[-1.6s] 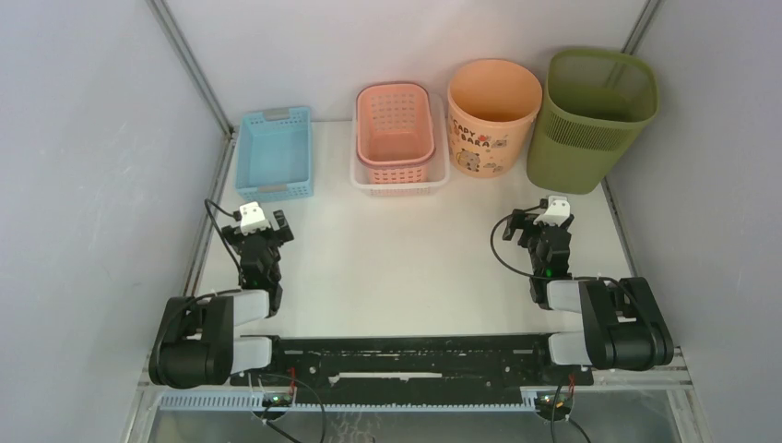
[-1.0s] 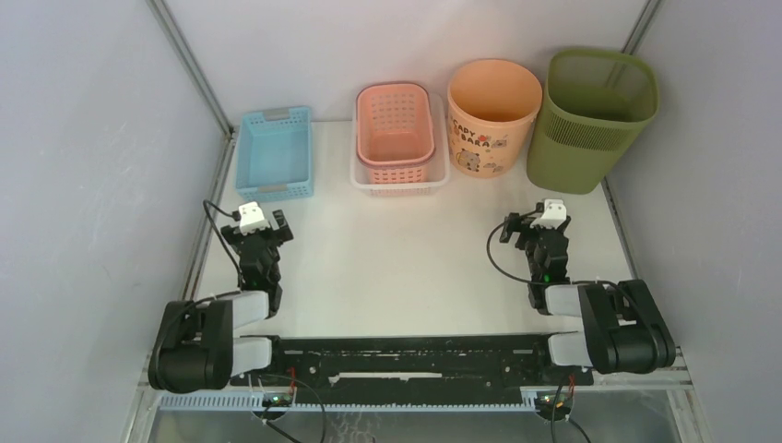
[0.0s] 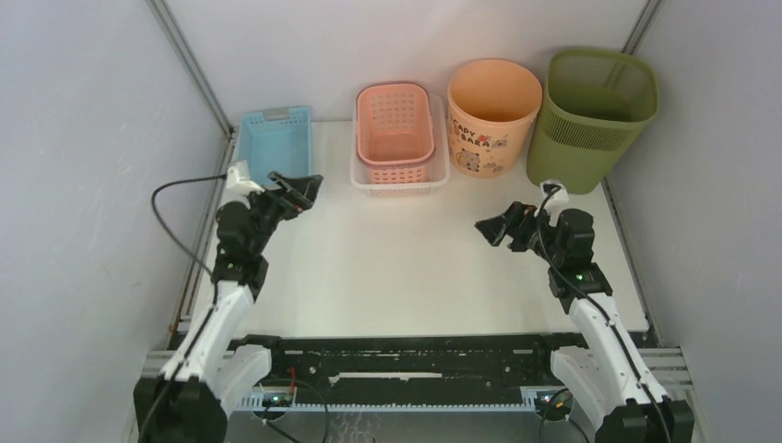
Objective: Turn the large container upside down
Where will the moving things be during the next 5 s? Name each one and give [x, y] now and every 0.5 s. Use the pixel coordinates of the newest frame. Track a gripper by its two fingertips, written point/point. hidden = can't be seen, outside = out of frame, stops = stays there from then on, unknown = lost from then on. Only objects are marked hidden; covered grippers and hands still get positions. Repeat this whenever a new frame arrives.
blue perforated basket: [275, 153] [275, 153] [275, 153] [275, 153] [275, 153] [275, 155] [271, 156] [269, 145] [300, 139] [378, 168] [439, 203]
robot's left gripper: [299, 186]/[319, 177] [320, 205]/[346, 194] [281, 177]/[312, 163] [286, 170]/[317, 161] [294, 172]/[322, 165] [304, 178]/[319, 175] [311, 182]/[311, 182] [311, 177]/[311, 177] [321, 191]/[321, 191] [370, 220]/[370, 220] [421, 229]/[421, 229]
robot's right gripper: [477, 223]/[499, 224] [454, 249]/[477, 248] [447, 260]/[470, 258] [445, 266]/[466, 264] [447, 267]/[467, 264] [447, 267]/[467, 265] [447, 268]/[468, 266] [449, 268]/[469, 266] [462, 256]/[483, 253] [480, 244]/[501, 245] [510, 214]/[533, 219]

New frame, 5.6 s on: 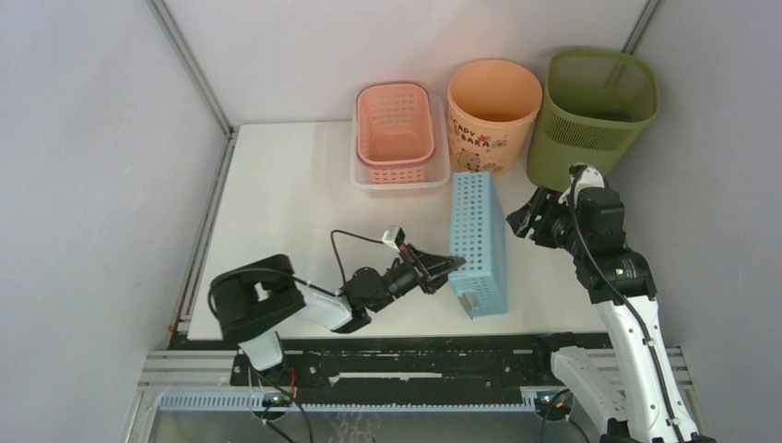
blue perforated basket: [478, 245] [484, 254] [479, 262] [472, 267] [467, 269] [467, 269] [457, 269] [442, 270] [394, 278] [375, 282] [373, 283]
robot's left gripper: [465, 259]/[465, 259] [467, 276]/[466, 269] [441, 306]/[442, 287] [429, 312]/[433, 292] [398, 299]/[417, 283] [368, 258]/[398, 251] [364, 246]/[396, 246] [355, 248]/[387, 247] [337, 259]/[368, 255] [323, 273]/[354, 267] [323, 272]/[355, 267]
robot's right gripper: [510, 217]/[533, 222] [509, 225]/[532, 230] [505, 227]/[527, 233] [500, 229]/[528, 236] [498, 231]/[525, 238] [497, 234]/[522, 241] [514, 247]/[520, 250] [481, 255]/[494, 261] [419, 241]/[433, 245] [353, 220]/[368, 220] [427, 266]/[445, 263]

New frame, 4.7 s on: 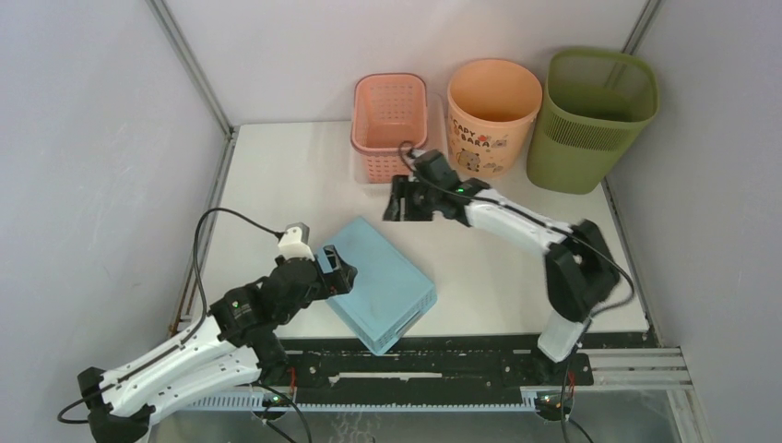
blue perforated basket: [373, 283] [373, 283] [359, 274] [321, 252] [307, 243] [304, 234] [290, 218] [273, 198] [269, 170] [264, 160] [264, 159]
robot's left gripper: [322, 274]/[354, 269] [324, 272]/[356, 267] [325, 274]/[356, 269] [301, 292]/[332, 279] [292, 289]/[321, 269] [309, 274]/[331, 257] [296, 257]/[310, 238] [282, 232]/[294, 211] [287, 194]/[300, 173] [275, 162]/[293, 138] [263, 236]/[274, 209]
robot's right gripper: [383, 219]/[401, 219] [443, 286]/[460, 285] [414, 291]/[429, 290] [367, 254]/[381, 254] [377, 244]/[392, 243] [420, 249]/[437, 248] [430, 256]/[447, 254] [439, 258]/[456, 257] [446, 265]/[464, 264] [441, 276]/[460, 273] [434, 285]/[452, 281]

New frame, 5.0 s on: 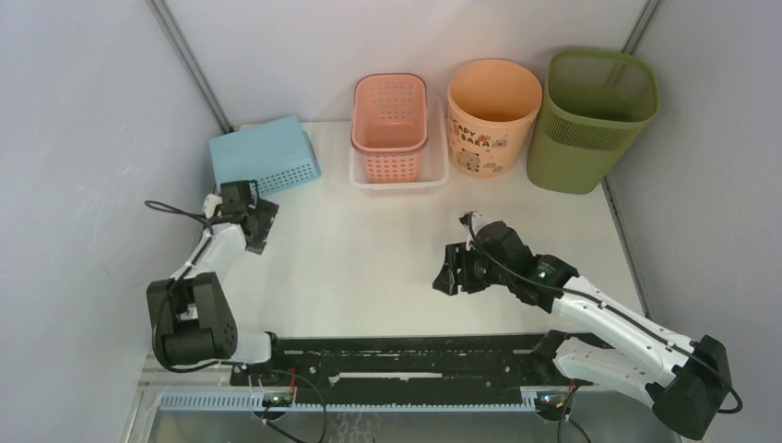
robot's left gripper: [263, 240]/[273, 213] [253, 231]/[258, 206] [252, 224]/[251, 199] [252, 205]/[249, 181] [256, 183]/[253, 157] [259, 168]/[259, 142] [267, 163]/[274, 136] [288, 136]/[308, 116] [337, 105]/[368, 99] [342, 140]/[369, 137] [356, 135]/[359, 134]
robot's right gripper: [434, 286]/[453, 281] [438, 289]/[458, 284] [440, 290]/[460, 286] [442, 291]/[463, 287] [443, 291]/[464, 288] [443, 292]/[464, 288] [441, 294]/[462, 289] [445, 298]/[466, 294] [447, 301]/[468, 297] [448, 306]/[469, 302] [449, 309]/[470, 305]

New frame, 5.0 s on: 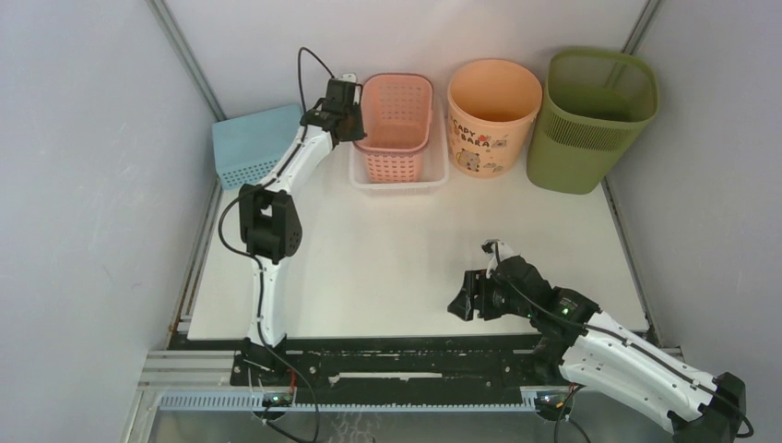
pink perforated basket: [393, 127] [390, 122] [392, 124] [392, 192] [385, 210] [386, 234] [384, 240] stops
robot's left gripper: [356, 135]/[360, 134] [351, 128]/[354, 128] [346, 142]/[349, 142] [353, 226]/[356, 226] [346, 242]/[349, 242] [342, 261]/[345, 261] [326, 259]/[347, 258] [353, 226]/[391, 232] [400, 237]/[437, 250] [409, 243]/[444, 252] [417, 246]/[434, 249]
robot's right gripper: [449, 309]/[469, 305] [449, 308]/[469, 304] [450, 289]/[471, 285] [460, 284]/[480, 279] [460, 285]/[481, 280] [458, 284]/[479, 279] [455, 284]/[476, 279] [467, 275]/[490, 271] [485, 271]/[508, 269] stops

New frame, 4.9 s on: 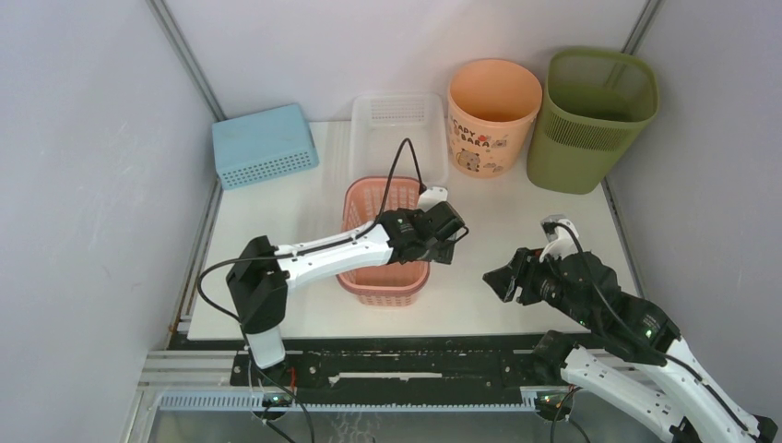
pink perforated basket: [385, 241] [385, 235] [405, 219] [460, 219] [493, 210] [516, 228] [527, 245] [507, 254] [486, 261] [471, 265] [470, 266]
robot's left gripper: [409, 245]/[442, 251] [423, 246]/[425, 247] [428, 224]/[430, 224] [457, 214]/[457, 213] [482, 199]/[481, 198] [521, 205]/[520, 203] [505, 228]/[505, 227] [485, 254]/[481, 236] [450, 267]/[448, 244] [419, 278]/[430, 255] [378, 264]/[404, 251]
robot's right gripper: [485, 275]/[504, 272] [483, 277]/[501, 274] [484, 272]/[502, 269] [497, 264]/[515, 261] [501, 262]/[520, 260] [520, 255]/[539, 253] [521, 257]/[540, 255] [507, 262]/[529, 259] [493, 261]/[516, 259] [486, 256]/[509, 255] [496, 243]/[518, 246]

